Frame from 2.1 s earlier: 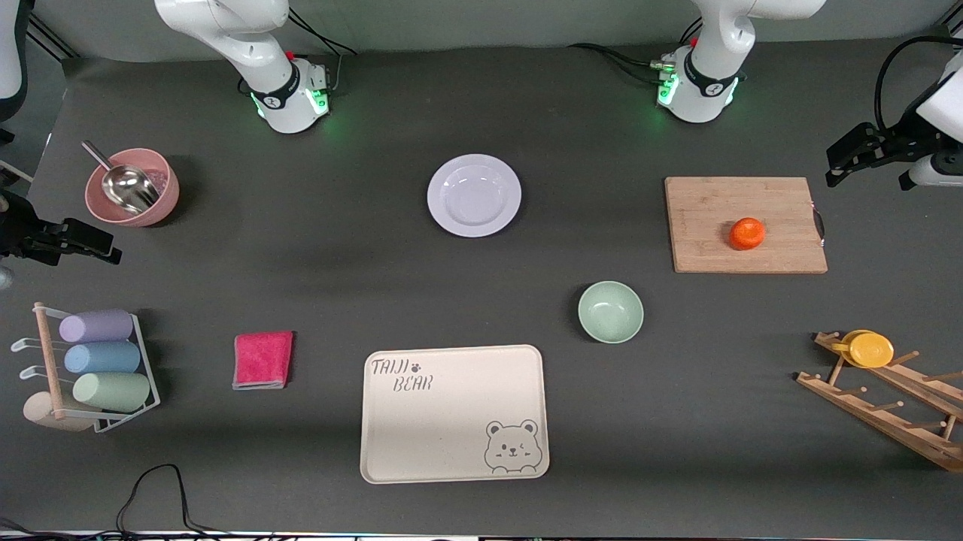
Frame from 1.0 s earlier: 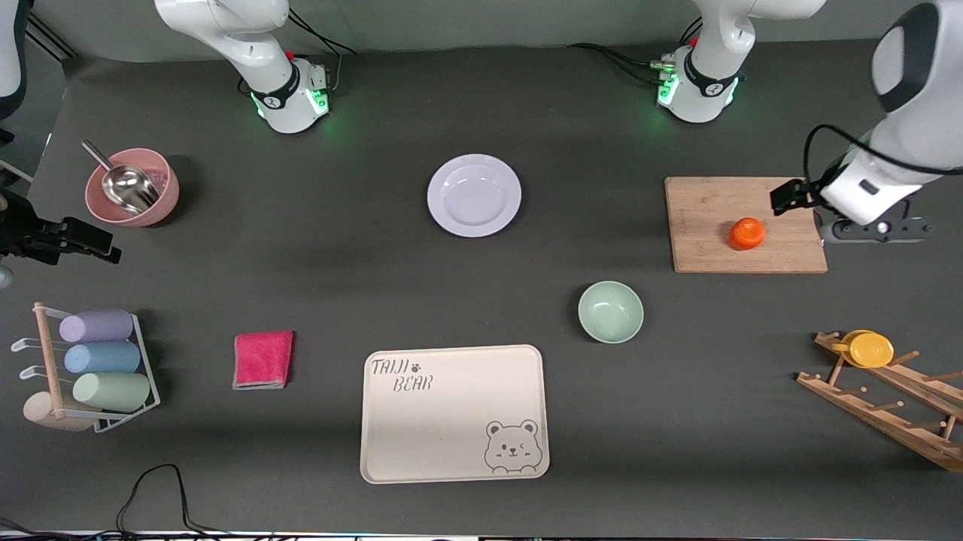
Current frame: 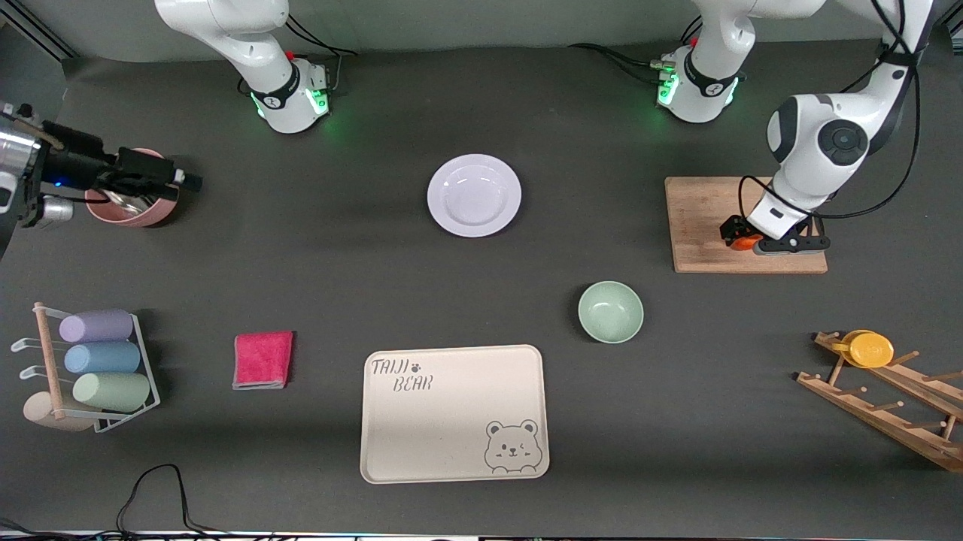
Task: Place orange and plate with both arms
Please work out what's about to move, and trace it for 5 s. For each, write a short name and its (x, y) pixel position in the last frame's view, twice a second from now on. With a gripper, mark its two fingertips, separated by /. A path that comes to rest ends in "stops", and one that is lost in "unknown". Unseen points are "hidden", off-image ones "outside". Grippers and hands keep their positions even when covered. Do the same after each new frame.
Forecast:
orange: (746, 233) (745, 236) (745, 236) (719, 230) (692, 224) (592, 198) (516, 183) (485, 185) (472, 186) (473, 193) (474, 200)
robot's left gripper: (729, 243)/(770, 241) (720, 242)/(760, 240) (721, 238)/(758, 236) (733, 233)/(763, 232) (684, 223)/(717, 224) (565, 194)/(598, 188) (500, 188)/(529, 177) (467, 198)/(492, 184) (459, 192)/(482, 180) (459, 198)/(483, 186) (457, 205)/(489, 188)
robot's right gripper: (182, 194)/(202, 184) (236, 155)/(238, 134) (271, 153)/(262, 127) (299, 182)/(288, 158) (337, 200)/(329, 177) (355, 212)/(348, 195) (361, 222)/(358, 207) stops

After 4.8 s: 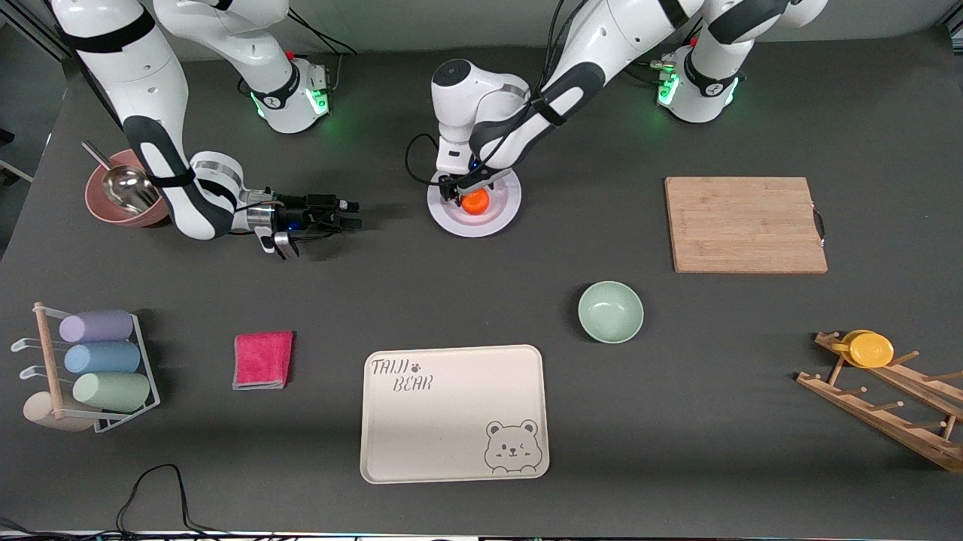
robot's left gripper: (458, 203)/(489, 187) (461, 219)/(493, 202) (467, 241)/(504, 222) (531, 277)/(579, 266) (744, 267)/(809, 270) (846, 206)/(917, 210) (813, 189)/(878, 192) (813, 189)/(878, 192) (816, 189)/(881, 190) (823, 187)/(887, 187) (818, 183)/(882, 182)
robot's right gripper: (363, 223)/(361, 208) (364, 223)/(362, 207) (379, 224)/(377, 207) (407, 216)/(407, 198) (426, 210)/(428, 192) (432, 206)/(433, 198) stops

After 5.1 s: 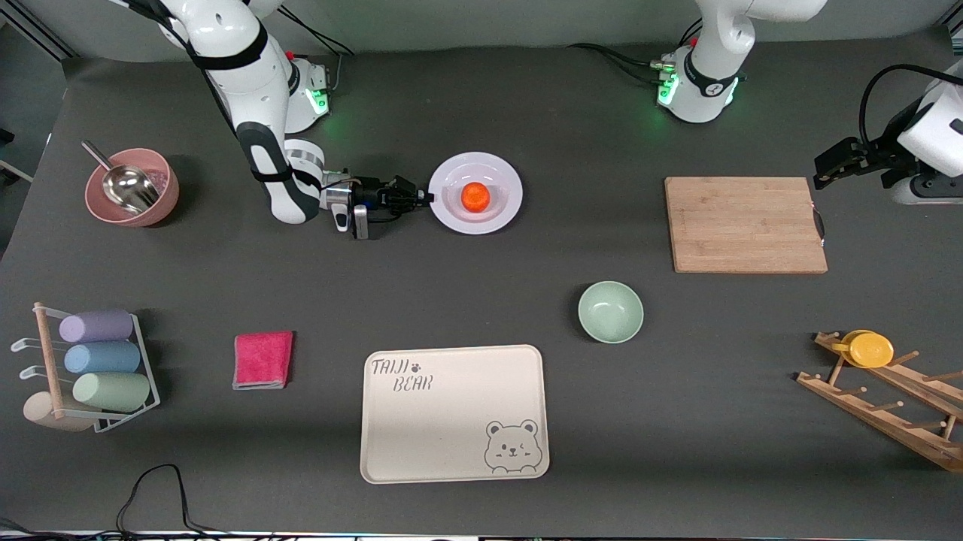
orange: (476, 197) (479, 194) (486, 196) (484, 203) (463, 250) (437, 308) (417, 361) (425, 387) (434, 413) (441, 425) (445, 417)
pale lavender plate: (476, 192) (477, 191) (483, 195) (483, 199) (462, 244) (436, 301) (415, 351) (425, 376) (434, 401) (440, 415) (442, 410)
robot's left gripper: (820, 183)/(883, 182) (825, 181)/(888, 179) (832, 177)/(896, 174) (848, 177)/(912, 172) (854, 177)/(918, 171) (851, 177)/(915, 171) stops
robot's right gripper: (435, 199)/(436, 198) (437, 198)/(437, 197) (442, 200)/(442, 199) (438, 204)/(438, 203) (403, 222)/(403, 221) (353, 285)/(352, 284) (357, 362)/(357, 362) (376, 399)/(376, 399) (386, 411)/(385, 411) (391, 413)/(391, 412) (394, 410)/(394, 409)

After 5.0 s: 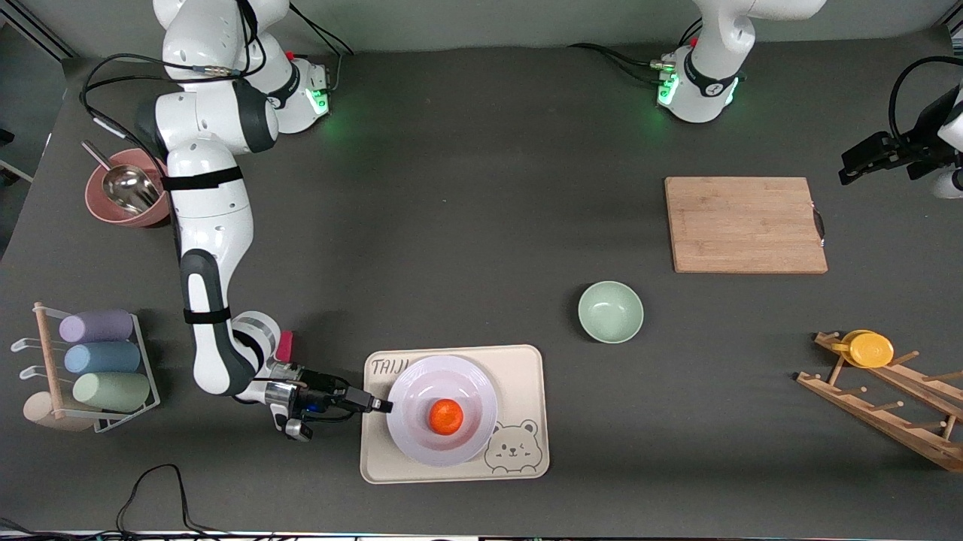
robot's right gripper: (394, 409)/(394, 409) (394, 412)/(393, 410) (392, 416)/(389, 407) (389, 416)/(386, 406) (373, 417)/(372, 409) (355, 418)/(353, 414) (266, 366)/(277, 367) (140, 278)/(180, 268) (64, 238)/(121, 232) (69, 249)/(125, 244) (70, 253)/(126, 248)

